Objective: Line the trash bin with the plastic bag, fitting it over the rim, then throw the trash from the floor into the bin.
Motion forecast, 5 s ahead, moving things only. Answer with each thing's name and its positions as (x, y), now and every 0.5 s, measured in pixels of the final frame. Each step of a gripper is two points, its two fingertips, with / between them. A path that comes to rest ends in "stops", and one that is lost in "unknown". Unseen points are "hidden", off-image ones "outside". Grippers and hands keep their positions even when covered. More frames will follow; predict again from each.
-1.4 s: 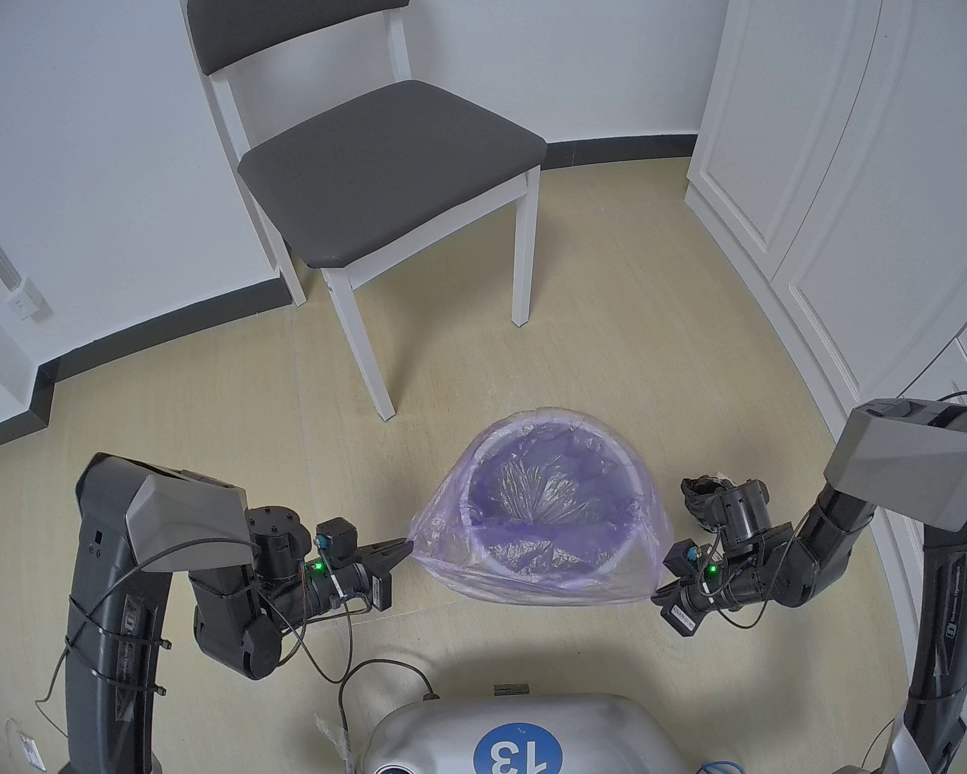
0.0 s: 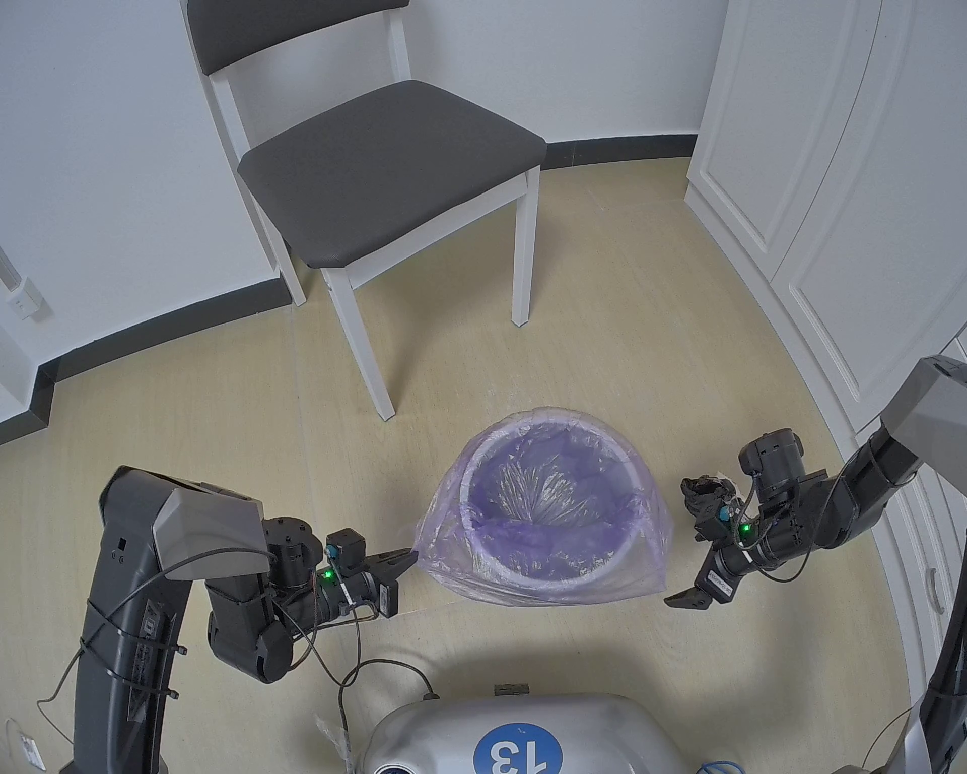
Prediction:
robot's left gripper: (415, 557)/(418, 558) (415, 554)/(418, 556) (417, 552)/(420, 554) (415, 553)/(417, 555) (379, 537)/(413, 560) (378, 516)/(430, 549) (387, 523)/(445, 543) (403, 500)/(463, 510) (405, 499)/(465, 508) (402, 496)/(461, 504) (386, 499)/(444, 507)
robot's right gripper: (665, 599)/(695, 540) (643, 562)/(649, 552) (639, 553)/(641, 551) (631, 576)/(665, 530) (659, 563)/(695, 510) (673, 545)/(713, 492) (665, 513)/(709, 468) (650, 504)/(697, 466) (624, 515)/(669, 481) (643, 515)/(690, 480) (694, 498)/(742, 468)

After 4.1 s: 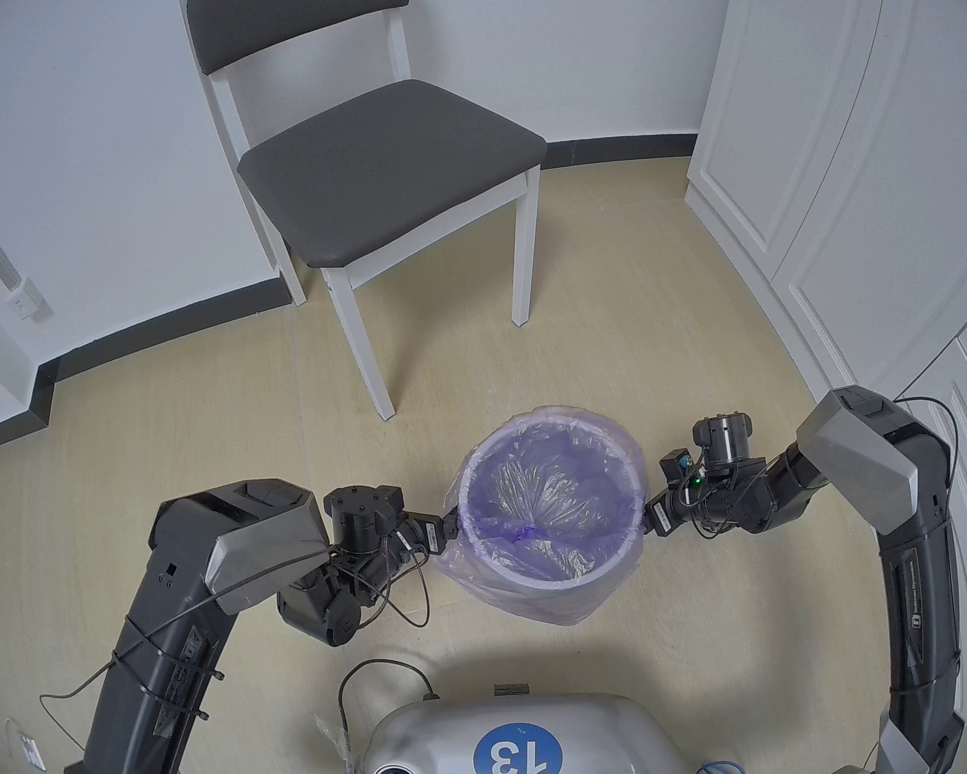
crumpled black trash: (712, 503) (712, 503) (712, 503) (712, 503) (712, 503) (712, 503) (713, 503) (716, 500) (720, 492) (727, 462) (674, 392)
robot's left gripper: (404, 498)/(464, 507) (400, 496)/(460, 504) (382, 498)/(440, 506) (383, 488)/(438, 496) (366, 474)/(418, 478) (352, 474)/(403, 479) (348, 488)/(398, 495) (347, 490)/(399, 502) stops
robot's right gripper: (622, 516)/(667, 483) (657, 519)/(704, 485) (696, 498)/(743, 469) (689, 507)/(736, 486) (684, 498)/(730, 479) (680, 501)/(726, 484) (698, 497)/(708, 493) (703, 489)/(706, 488) (712, 480)/(715, 480) (720, 453)/(722, 452) (677, 368)/(680, 368)

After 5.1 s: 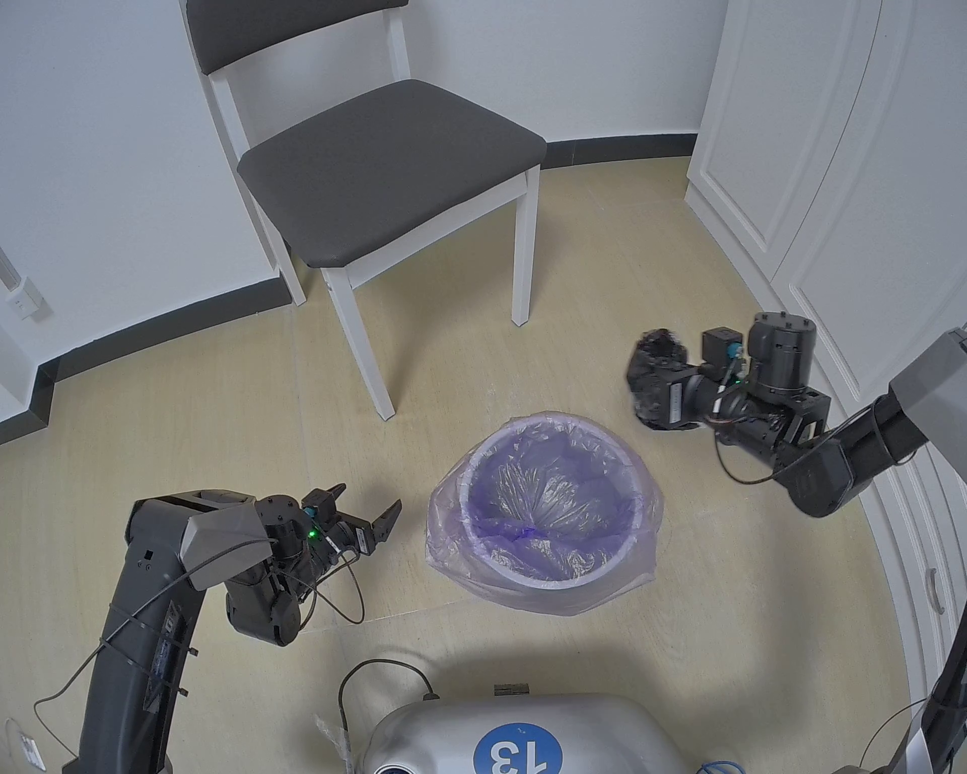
crumpled black trash: (660, 376) (607, 425) (554, 474) (514, 513) (537, 487) (538, 484) (524, 493) (521, 491) (535, 497) (536, 515) (539, 519)
robot's left gripper: (348, 489)/(401, 507) (328, 444)/(383, 466) (295, 374)/(357, 398) (276, 340)/(340, 364) (279, 343)/(342, 367) (283, 349)/(346, 374) (284, 351)/(347, 376) (284, 351)/(347, 377) (287, 355)/(349, 380) stops
robot's right gripper: (639, 364)/(643, 363) (527, 415)/(531, 413) (529, 468)/(533, 466) (509, 519)/(513, 517) (543, 474)/(547, 473) (533, 484)/(537, 483) (521, 490)/(524, 489) (517, 487)/(526, 484) (503, 497)/(567, 477) (510, 485)/(576, 459) (595, 471)/(656, 435)

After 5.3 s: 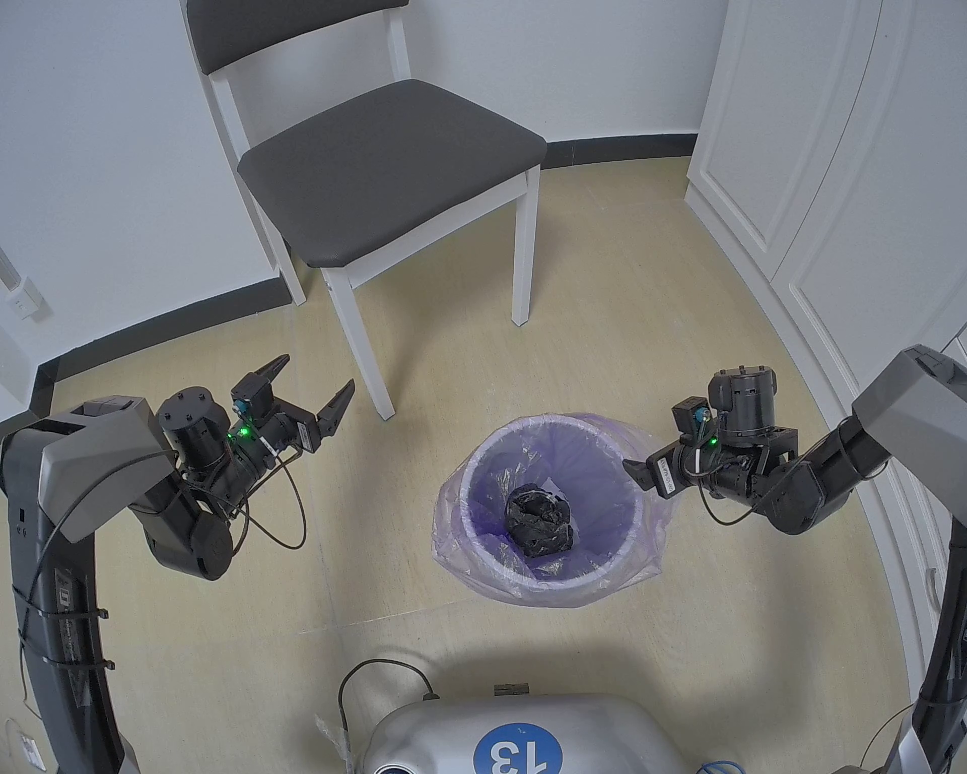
robot's left gripper: (292, 362)/(354, 389) (294, 366)/(355, 394) (296, 370)/(357, 397) (299, 374)/(360, 402) (328, 402)/(387, 433) (376, 465)/(429, 502) (405, 502)/(454, 537) (407, 485)/(456, 516) (399, 479)/(450, 510) (400, 472)/(452, 503) (394, 468)/(447, 498)
robot's right gripper: (628, 459)/(687, 427) (631, 454)/(689, 427) (638, 463)/(695, 439) (625, 473)/(679, 455) (613, 470)/(667, 456) (622, 455)/(676, 445) (641, 423)/(697, 415) (652, 457)/(709, 444) (661, 530)/(716, 503) (635, 514)/(687, 491) (647, 488)/(697, 471)

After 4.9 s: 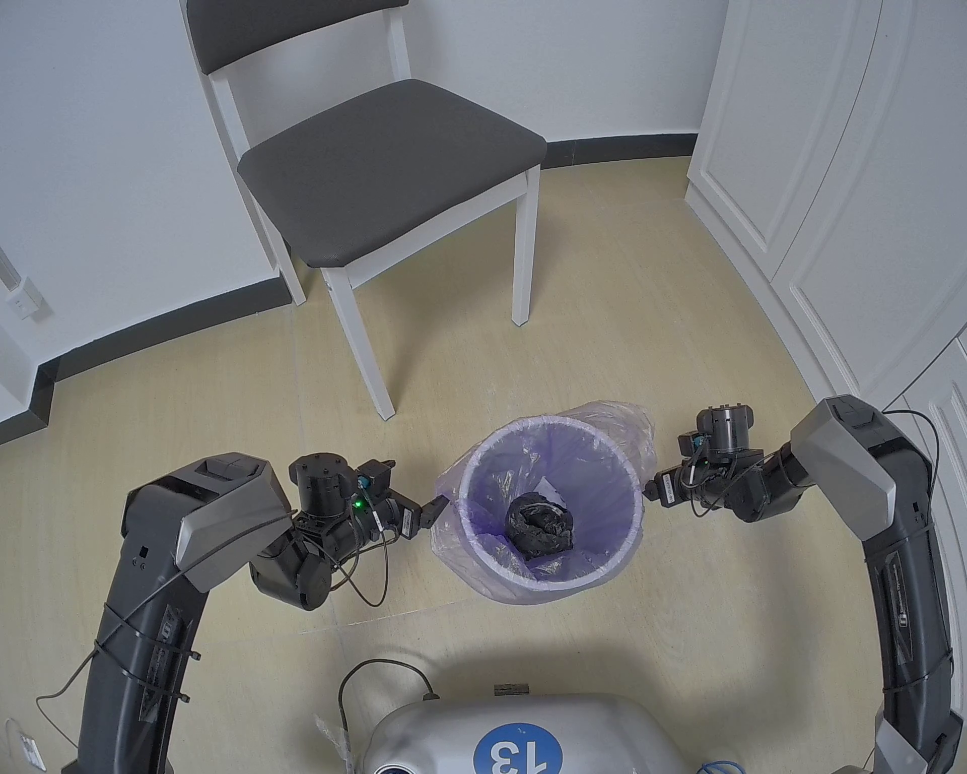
robot's left gripper: (397, 467)/(450, 497) (367, 478)/(425, 512) (327, 449)/(391, 487) (312, 430)/(376, 466) (314, 440)/(377, 475) (306, 424)/(371, 457) (247, 360)/(320, 388) (106, 346)/(173, 367) outside/(21, 409) outside outside
robot's right gripper: (642, 482)/(691, 465) (691, 506)/(742, 487) (671, 438)/(727, 437) (635, 453)/(690, 453) (623, 476)/(674, 476) (663, 445)/(715, 449) (730, 399)/(787, 402) (866, 360)/(917, 367) outside outside outside

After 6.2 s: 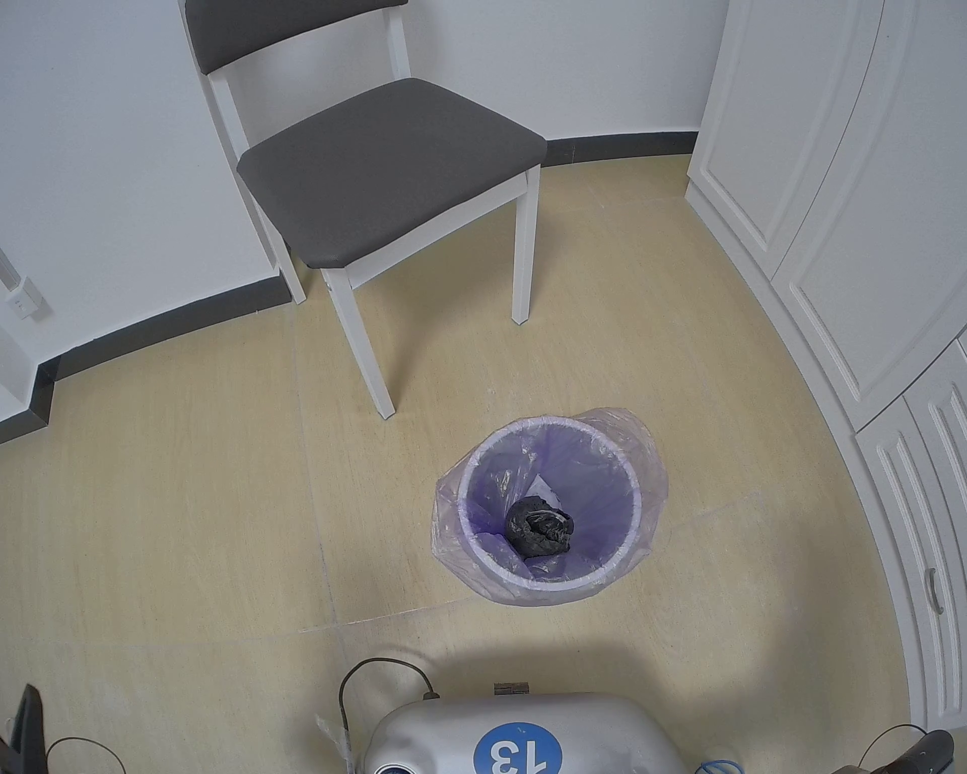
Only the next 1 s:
robot's left gripper: outside/(42, 689) (57, 643)/(131, 697) (57, 644)/(132, 696)
robot's right gripper: outside (930, 641)/outside (902, 665)/(959, 605)

